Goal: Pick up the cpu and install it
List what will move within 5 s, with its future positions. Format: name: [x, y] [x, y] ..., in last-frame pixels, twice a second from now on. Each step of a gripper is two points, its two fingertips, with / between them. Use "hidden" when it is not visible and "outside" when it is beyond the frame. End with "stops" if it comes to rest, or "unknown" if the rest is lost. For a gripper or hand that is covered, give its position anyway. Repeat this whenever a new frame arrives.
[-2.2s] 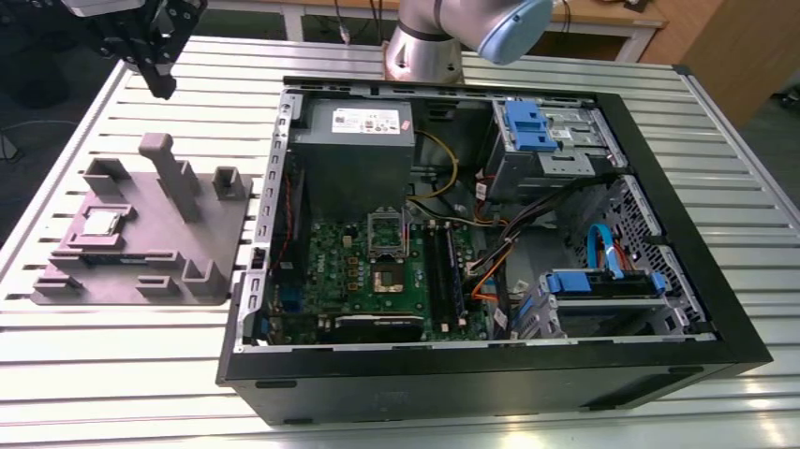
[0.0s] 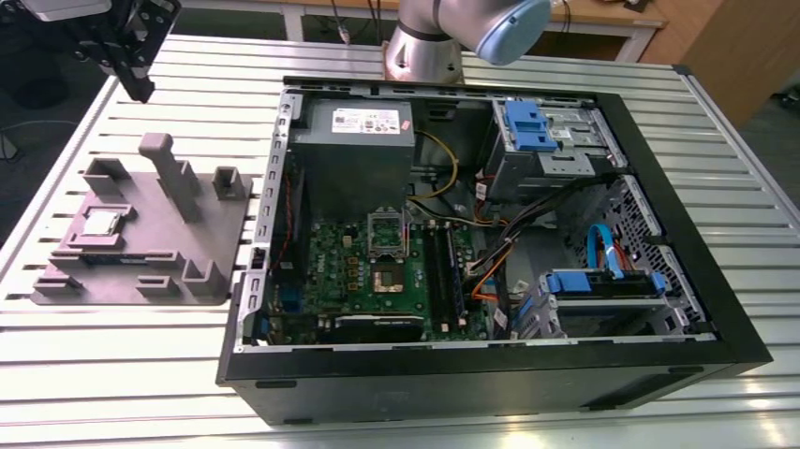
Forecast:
gripper: [148, 101]/[147, 101] [145, 102]/[145, 102] [144, 102]/[144, 102] [142, 102]/[142, 102] [140, 102]/[140, 102] [139, 102]/[139, 102] [137, 103]/[137, 103] [137, 103]/[137, 103] [134, 103]/[134, 103] [124, 103]/[123, 103] [118, 104]/[118, 104]

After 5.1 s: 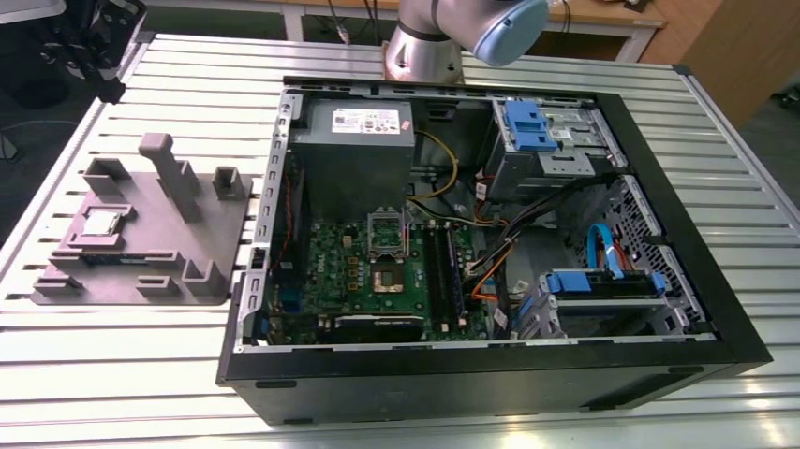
gripper: [118, 104]/[118, 104] [115, 104]/[115, 104] [114, 104]/[114, 104] [113, 104]/[112, 104] [111, 104]/[110, 104] [103, 104]/[102, 104] [81, 104]/[81, 104] [62, 104]/[62, 104] [47, 104]/[47, 104] [31, 105]/[31, 105] [14, 105]/[14, 105]

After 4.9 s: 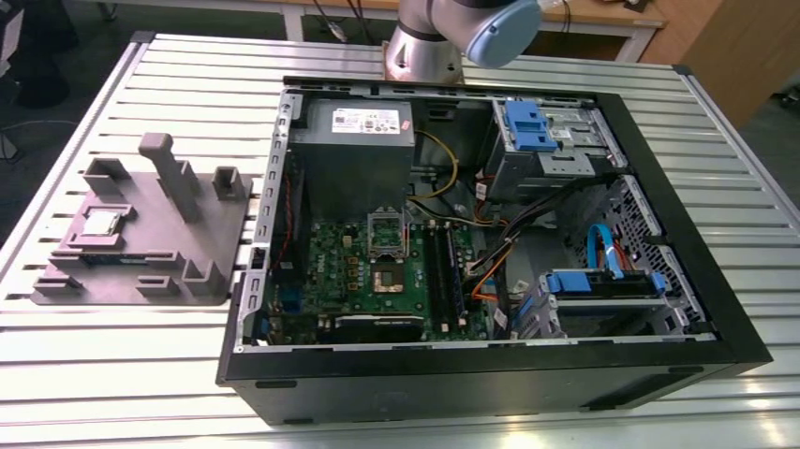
gripper: [17, 105]/[17, 105] [10, 106]/[10, 106] [10, 106]/[10, 106] [10, 106]/[10, 106] [12, 106]/[8, 106] [23, 106]/outside [32, 105]/outside [38, 103]/outside [39, 105]/outside stops

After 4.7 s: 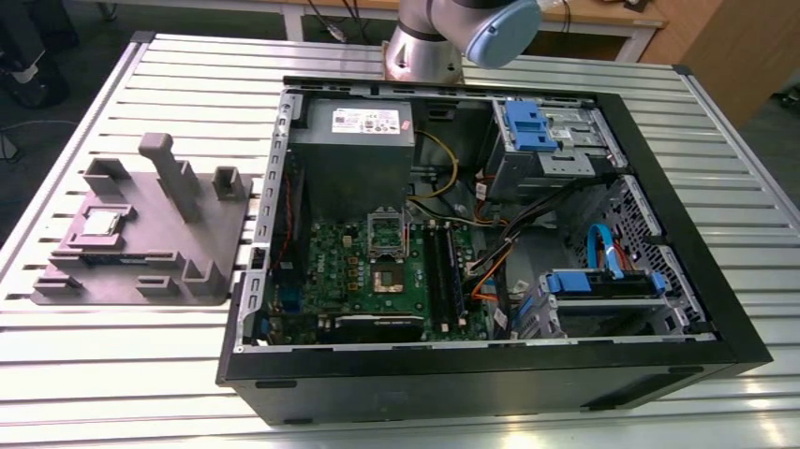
gripper: [40, 108]/outside [42, 110]/outside [45, 114]/outside [49, 119]/outside [54, 126]/outside [59, 133]/outside [65, 138]/[3, 138] [68, 149]/[6, 149] [72, 158]/[11, 158] [77, 165]/[16, 166] [81, 172]/[22, 172]

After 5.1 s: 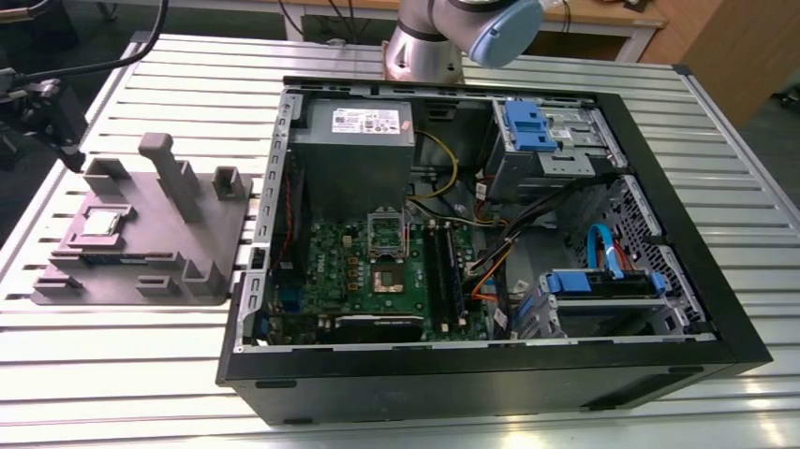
gripper: [83, 173]/[24, 173] [88, 177]/[30, 178] [89, 179]/[30, 179] [89, 179]/[31, 180] [90, 180]/[32, 180] [90, 180]/[32, 180] [93, 181]/[36, 181] [99, 186]/[42, 186] [101, 194]/[45, 194] [105, 201]/[50, 200] [110, 206]/[56, 205]

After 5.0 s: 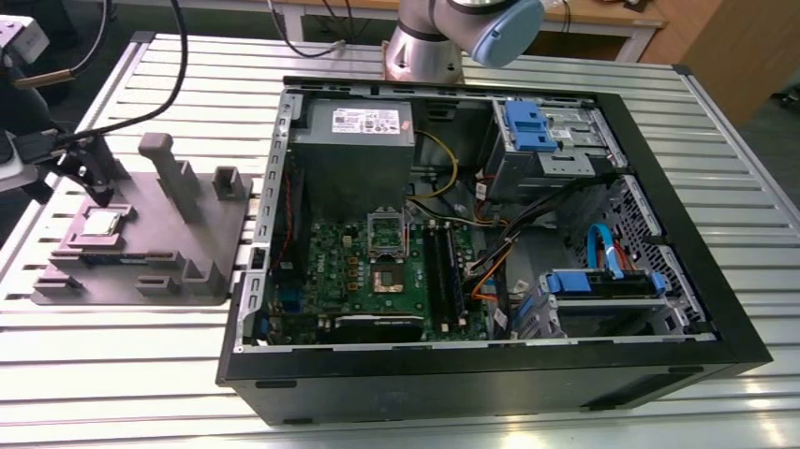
gripper: [110, 206]/[56, 205] [114, 211]/[62, 209] [117, 215]/[66, 213] [120, 218]/[70, 216] [125, 221]/[75, 219] [128, 224]/[79, 222] [130, 225]/[81, 223] [130, 225]/[81, 224] [130, 227]/[82, 225] [132, 229]/[84, 227] [133, 231]/[86, 230]

